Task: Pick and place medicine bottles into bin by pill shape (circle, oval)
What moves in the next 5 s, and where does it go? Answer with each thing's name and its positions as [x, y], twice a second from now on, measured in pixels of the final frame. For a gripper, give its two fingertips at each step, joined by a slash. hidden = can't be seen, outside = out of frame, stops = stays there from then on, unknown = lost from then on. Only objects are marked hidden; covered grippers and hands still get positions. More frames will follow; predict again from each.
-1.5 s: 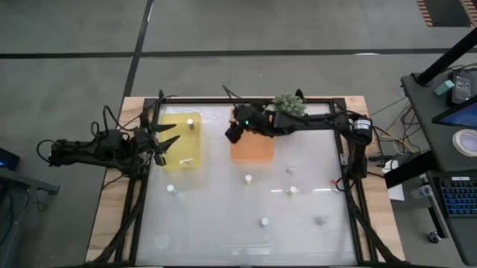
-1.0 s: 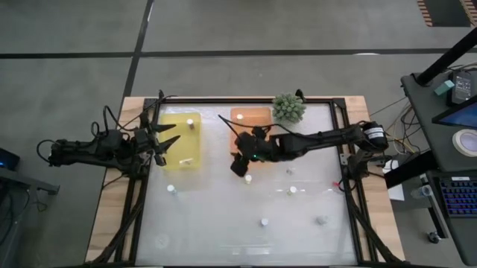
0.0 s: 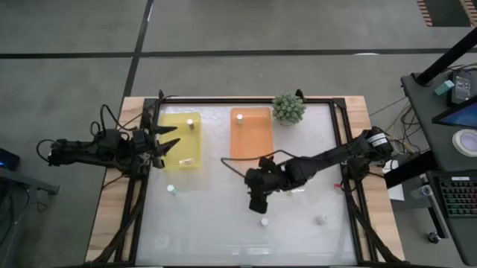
robot's left gripper: [182, 130]/[184, 140] [196, 150]/[195, 159] [196, 171]/[199, 176] [170, 179]/[175, 183] [165, 181]/[174, 189] [166, 186]/[174, 195] [169, 187]/[174, 193] [174, 191]/[177, 194] [208, 185]/[210, 189] [240, 177]/[240, 183] [246, 172]/[246, 177]
robot's right gripper: [247, 193]/[249, 183] [252, 195]/[252, 185] [258, 182]/[258, 173] [265, 173]/[265, 166] [265, 174]/[265, 167] [265, 174]/[265, 167] [265, 174]/[265, 167] [265, 174]/[265, 167] [265, 177]/[265, 169] [260, 181]/[260, 170] [249, 184]/[250, 170]

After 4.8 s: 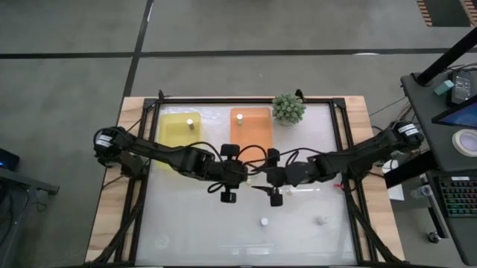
robot's left gripper: [246, 172]/[246, 178] [246, 172]/[246, 177] [246, 171]/[246, 178] [246, 170]/[244, 180] [240, 164]/[236, 178] [227, 151]/[228, 166] [212, 145]/[215, 160] stops
robot's right gripper: [252, 186]/[251, 172] [248, 183]/[249, 171] [250, 179]/[250, 174] [250, 178]/[250, 174] [254, 173]/[254, 169] [255, 145]/[256, 142] [248, 129]/[248, 126] [245, 131]/[245, 128] [244, 132]/[244, 126] [243, 132]/[244, 125] [241, 158]/[243, 151]

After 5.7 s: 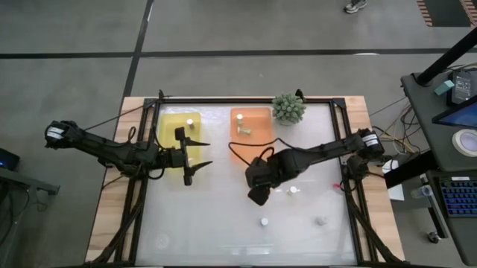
small white-capped medicine bottle: [264, 223] hidden hidden hidden hidden hidden hidden hidden [205, 156] [205, 156] hidden
robot's left gripper: [210, 144]/[212, 160] [210, 144]/[212, 160] [210, 145]/[212, 160] [210, 145]/[212, 160] [210, 145]/[212, 160] [210, 145]/[212, 160] [211, 146]/[213, 161] [212, 150]/[213, 164] [208, 145]/[210, 157] [209, 149]/[210, 153] [208, 145]/[209, 149]
robot's right gripper: [258, 191]/[265, 182] [270, 223]/[280, 217] [265, 229]/[275, 224] [260, 229]/[270, 222] [260, 229]/[268, 223] [261, 228]/[265, 224] [251, 197]/[254, 192] [217, 164]/[218, 158] [209, 157]/[211, 151] [209, 157]/[211, 149] [235, 151]/[238, 141]

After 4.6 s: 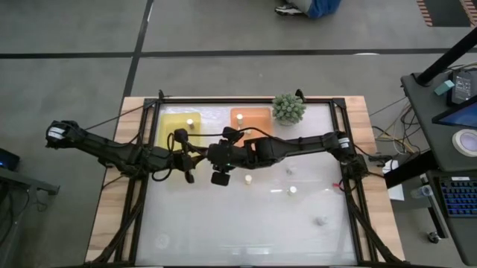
small white-capped medicine bottle: [205, 156] hidden hidden hidden hidden hidden hidden hidden hidden [176, 138] [176, 138]
robot's left gripper: [209, 149]/[210, 153] [207, 142]/[208, 146] [194, 136]/[196, 139] [175, 131]/[179, 131] [174, 137]/[177, 137] [173, 138]/[177, 138] [168, 137]/[177, 139] [176, 130]/[185, 135] [207, 145]/[210, 155] [212, 150]/[213, 161] [209, 152]/[210, 163]
robot's right gripper: [210, 158]/[212, 149] [241, 152]/[244, 143] [262, 162]/[265, 153] [267, 158]/[269, 149] [273, 158]/[274, 148] [273, 158]/[274, 148] [273, 158]/[274, 148] [272, 158]/[274, 148] [267, 160]/[269, 151] [257, 165]/[260, 155] [244, 153]/[247, 145]

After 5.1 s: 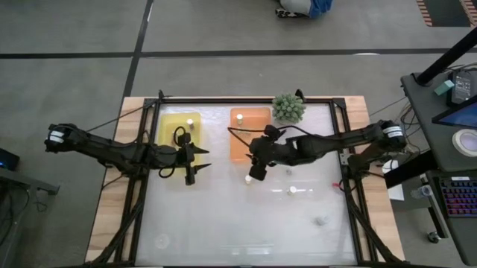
small white-capped medicine bottle: [248, 179] [248, 179] hidden hidden hidden hidden [242, 153] hidden hidden hidden hidden
robot's right gripper: [246, 154]/[249, 146] [254, 171]/[258, 160] [251, 188]/[252, 174] [244, 185]/[245, 173] [245, 184]/[246, 175] [245, 182]/[246, 177] [241, 177]/[242, 171] [247, 119]/[251, 116] [251, 117]/[254, 115] stops

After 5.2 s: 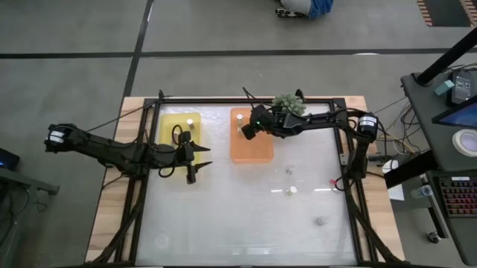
robot's right gripper: [250, 118]/[254, 116] [246, 118]/[251, 115] [246, 120]/[250, 117] [246, 122]/[250, 119] [244, 122]/[252, 116] [245, 131]/[253, 123] [249, 163]/[255, 154] [257, 186]/[263, 178] [281, 183]/[288, 174] [286, 180]/[295, 169] [287, 176]/[296, 165]

